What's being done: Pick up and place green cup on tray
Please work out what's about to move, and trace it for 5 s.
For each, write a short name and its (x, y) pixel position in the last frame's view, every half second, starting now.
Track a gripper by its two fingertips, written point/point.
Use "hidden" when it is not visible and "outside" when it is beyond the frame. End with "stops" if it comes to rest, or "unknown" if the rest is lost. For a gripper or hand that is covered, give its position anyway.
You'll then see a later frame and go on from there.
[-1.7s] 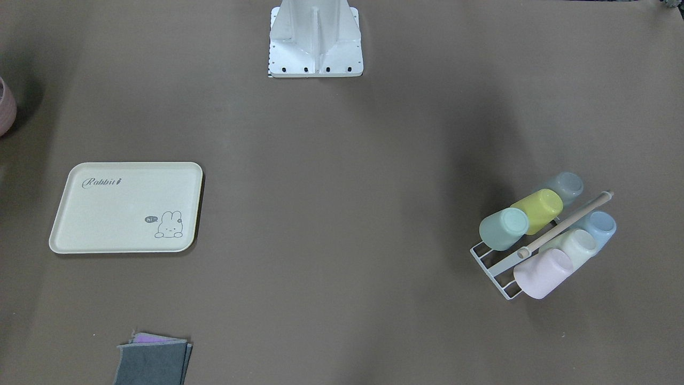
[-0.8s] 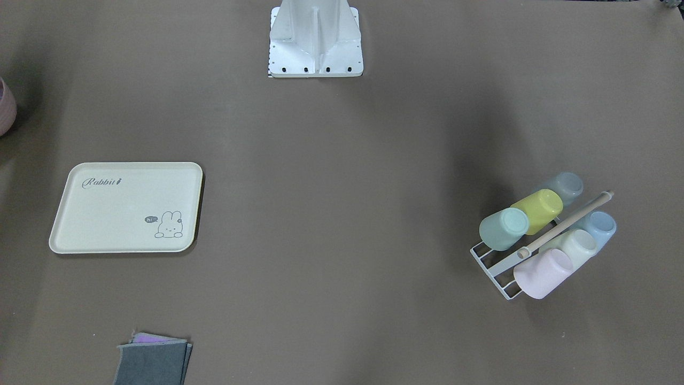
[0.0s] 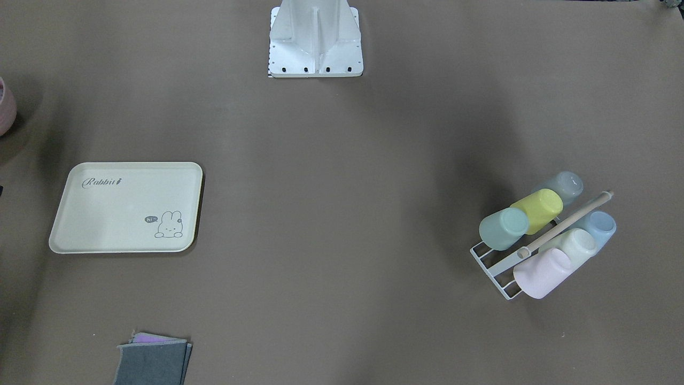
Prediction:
robot's left gripper: outside outside/(674, 149) (617, 175)/(562, 148) (536, 190)/(506, 157) (490, 196)/(493, 168) (485, 215)/(506, 189) (467, 220)/(494, 195) (482, 224)/(509, 198) (484, 229)/(513, 203) (483, 232)/(512, 207) (486, 237)/(515, 212)
robot's right gripper: (12, 199)/outside (44, 216)/(2, 215) (64, 212)/(26, 213) (67, 210)/(41, 211) (68, 209)/(45, 209) (70, 208)/(52, 208) (65, 207)/(57, 207) (63, 207)/(59, 207) (61, 208)/(57, 208) (49, 207)/(47, 207) (43, 205)/(41, 205)

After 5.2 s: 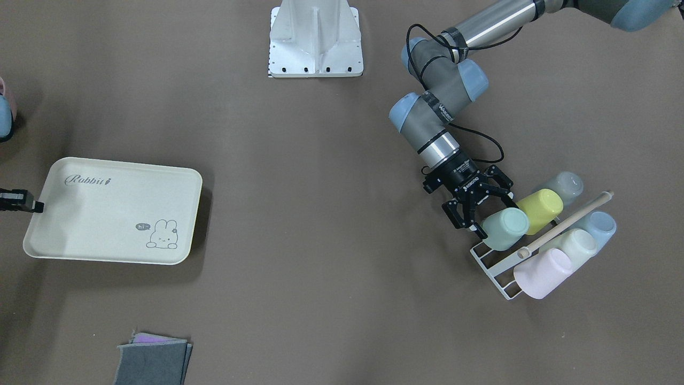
mint green cup: (503, 229) (504, 229) (505, 229) (518, 225) (540, 218) (507, 212) (464, 199) (406, 175) (347, 150) (336, 148) (334, 150)
white rabbit tray: (114, 211) (171, 207) (228, 204) (280, 195) (324, 179) (336, 174) (344, 170) stops
robot's left gripper: (491, 239)/(519, 214) (502, 245)/(530, 218) (500, 246)/(526, 222) (509, 245)/(530, 225) (543, 235)/(565, 215) (538, 222)/(557, 209) (457, 223)/(459, 219) (382, 210)/(370, 198) (342, 172)/(331, 153) (330, 159)/(321, 138) (325, 159)/(316, 136)
robot's right gripper: (47, 205)/(45, 205) (86, 212)/(85, 213) (153, 202)/(152, 203) (216, 192)/(215, 192) (256, 178)/(254, 178) (275, 170)/(274, 171) (280, 171)/(277, 172) (274, 179)/(253, 182) (230, 191)/(196, 197) (160, 186)/(125, 198) (83, 179)/(46, 192)

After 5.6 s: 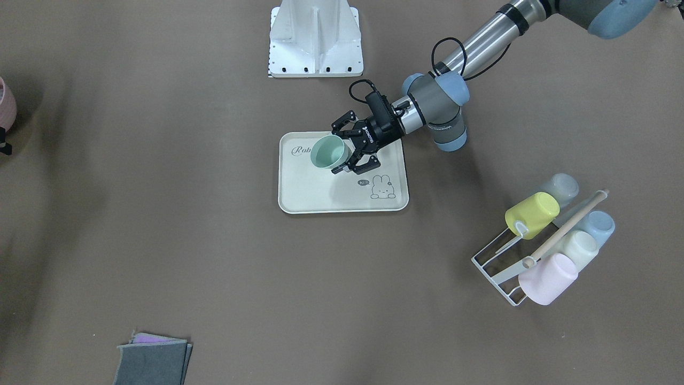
robot's left gripper: (331, 170)/(321, 147) (329, 169)/(319, 147) (326, 170)/(316, 148) (326, 171)/(316, 147) (328, 172)/(316, 144) (324, 169)/(310, 137) (340, 195)/(317, 161) (416, 244)/(377, 209) (592, 195)/(545, 172) outside outside
robot's right gripper: (11, 148)/outside outside outside outside outside outside outside outside stops

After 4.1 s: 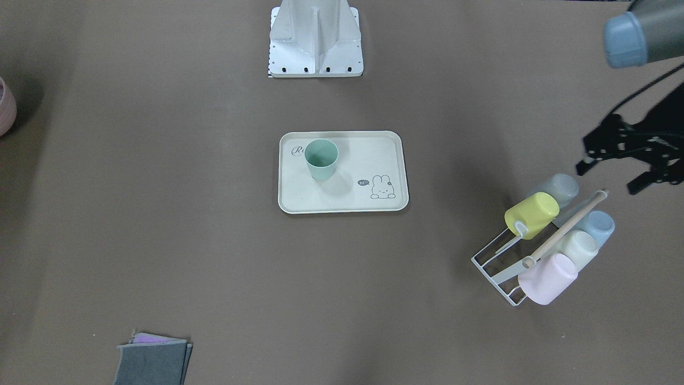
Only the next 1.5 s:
robot's left gripper: (623, 191)/(576, 173) outside outside outside

